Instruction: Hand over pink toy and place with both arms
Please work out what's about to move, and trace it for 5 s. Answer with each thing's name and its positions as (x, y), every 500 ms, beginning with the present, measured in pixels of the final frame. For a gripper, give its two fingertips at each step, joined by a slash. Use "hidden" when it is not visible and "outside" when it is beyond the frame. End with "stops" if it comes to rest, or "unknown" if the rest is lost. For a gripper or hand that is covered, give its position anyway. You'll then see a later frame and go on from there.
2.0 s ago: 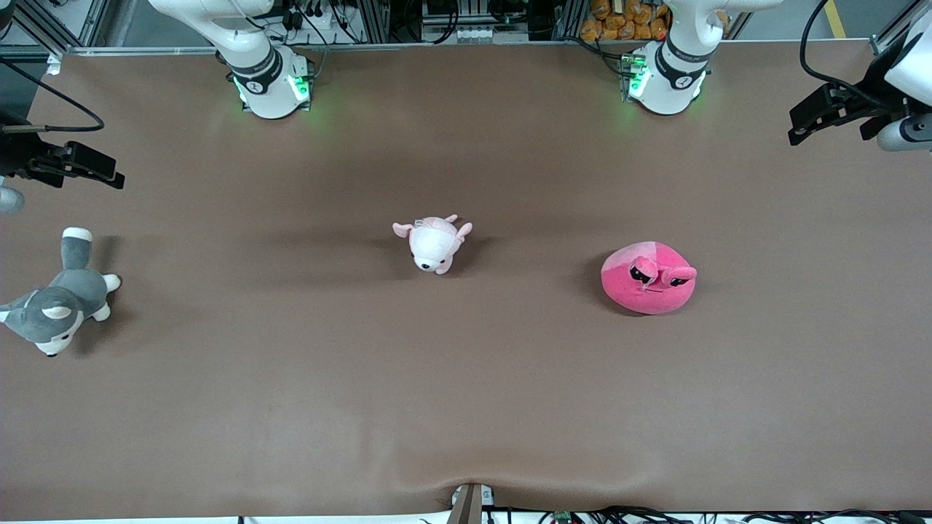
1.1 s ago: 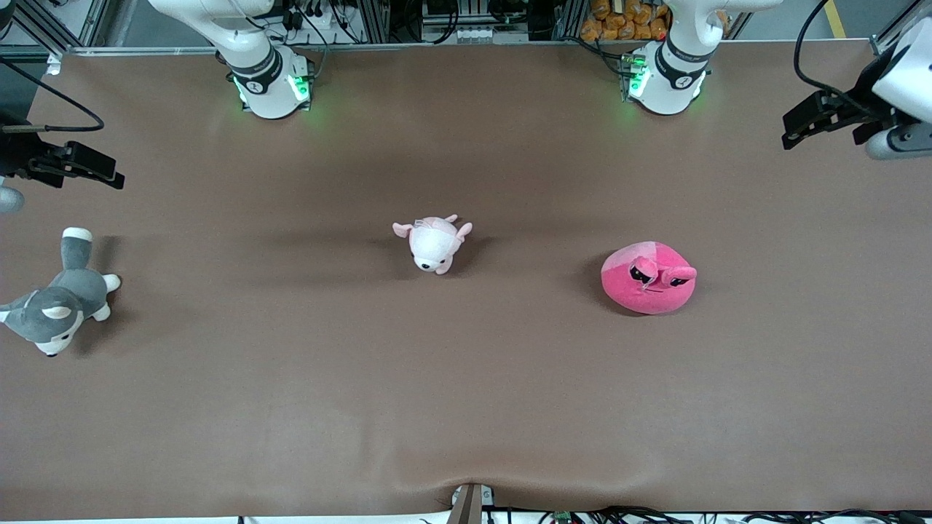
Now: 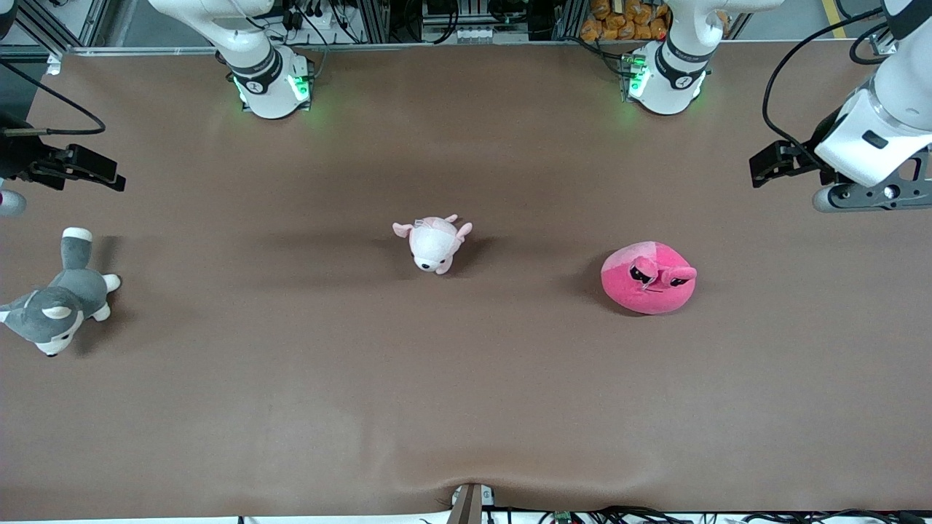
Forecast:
robot's left gripper: (760, 187)/(823, 182) (751, 219)/(803, 196) (726, 229)/(768, 198) (710, 233)/(741, 194) (696, 244)/(719, 201) (695, 268)/(711, 223) (699, 280)/(707, 235) (698, 289)/(703, 244) (687, 290)/(690, 258) (681, 278)/(682, 271) (660, 265)/(661, 260)

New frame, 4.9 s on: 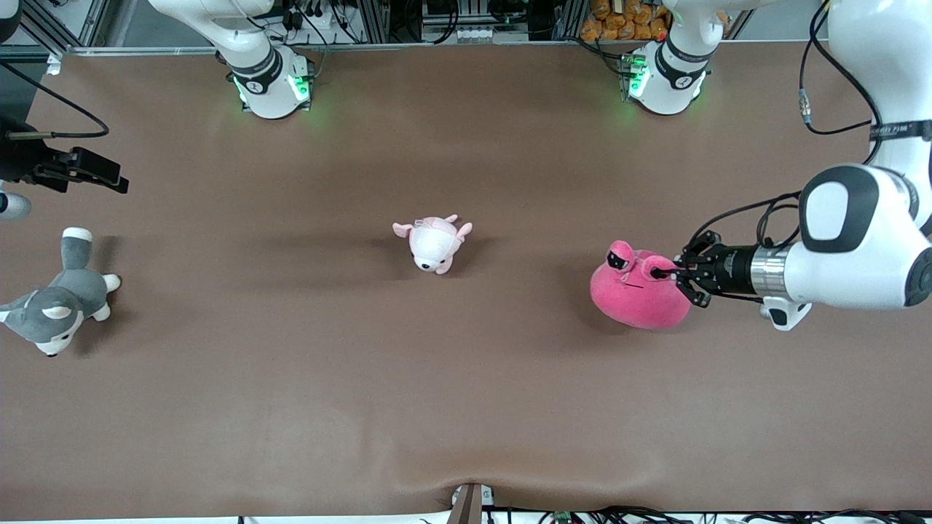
bright pink round plush toy: (639, 287) (593, 267) (541, 241) (475, 229) (408, 219) (389, 214) (384, 217) (386, 220) (391, 221) stops
robot's left gripper: (665, 269)/(666, 264) (624, 245)/(624, 240) (564, 216)/(564, 210) (496, 205)/(495, 199) (432, 189)/(431, 182) (401, 188)/(400, 182) (391, 192)/(390, 187) (390, 193)/(389, 187) (392, 196)/(391, 191) stops
robot's right gripper: (69, 187)/(124, 187) (70, 187)/(126, 187) (85, 188)/(140, 188) (157, 188)/(205, 196) (243, 172)/(283, 191) (281, 165)/(311, 194) (313, 163)/(343, 195) (322, 174)/(351, 207) (324, 180)/(353, 213) (329, 176)/(359, 210) (344, 176)/(366, 202)

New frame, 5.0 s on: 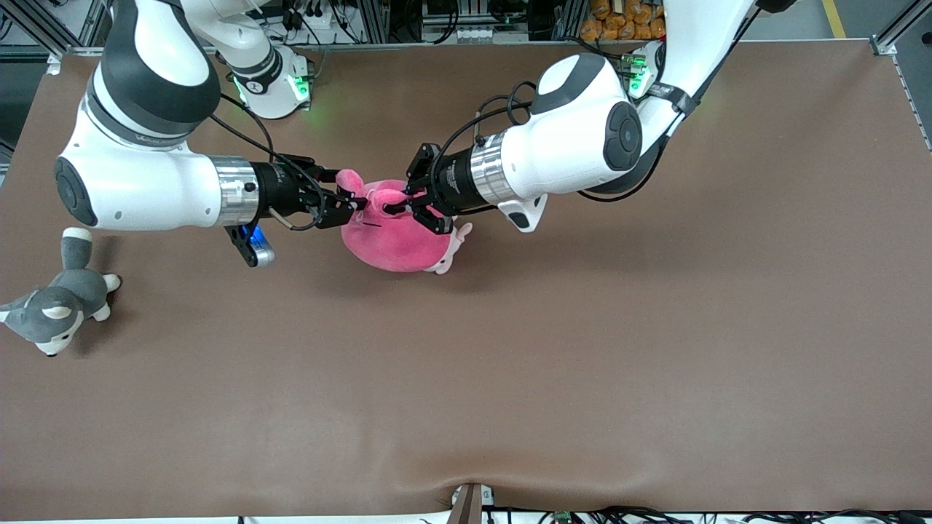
bright pink round plush toy: (395, 224) (367, 228) (340, 232) (285, 231) (246, 249) (231, 258) (228, 263) stops
robot's left gripper: (396, 202)/(395, 196) (396, 202)/(395, 196) (425, 223)/(422, 189) (541, 250)/(551, 198) (644, 241)/(679, 202) (720, 218)/(770, 191) (762, 176)/(819, 157) (779, 142)/(838, 129) stops
robot's right gripper: (343, 176)/(366, 203) (359, 185)/(363, 190) (329, 193)/(332, 197) (258, 202)/(262, 204) (210, 224)/(213, 226) (198, 236)/(200, 238) (181, 247)/(198, 254) (134, 264)/(170, 266) (132, 250)/(177, 247) (110, 217)/(161, 212) (57, 202)/(116, 197)

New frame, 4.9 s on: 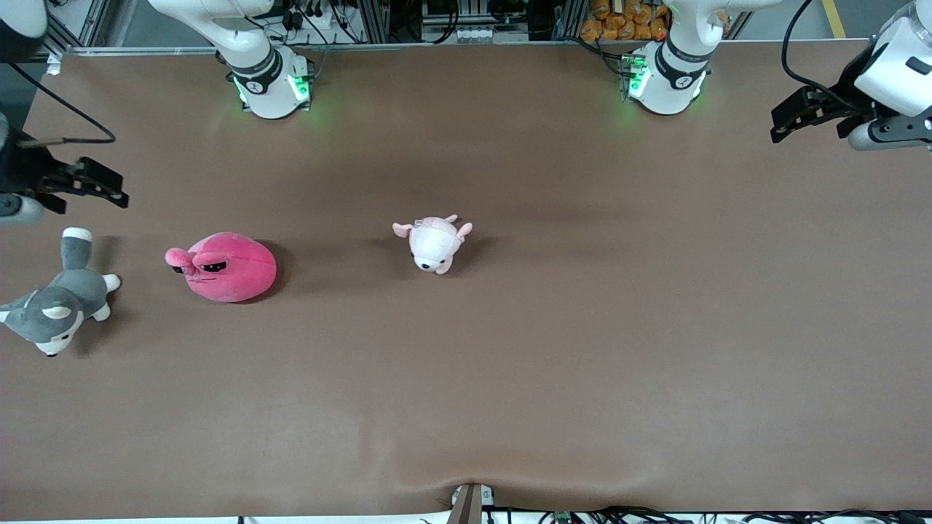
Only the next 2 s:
robot's right gripper: (67, 208)/(125, 203) (46, 191)/(106, 186) stops

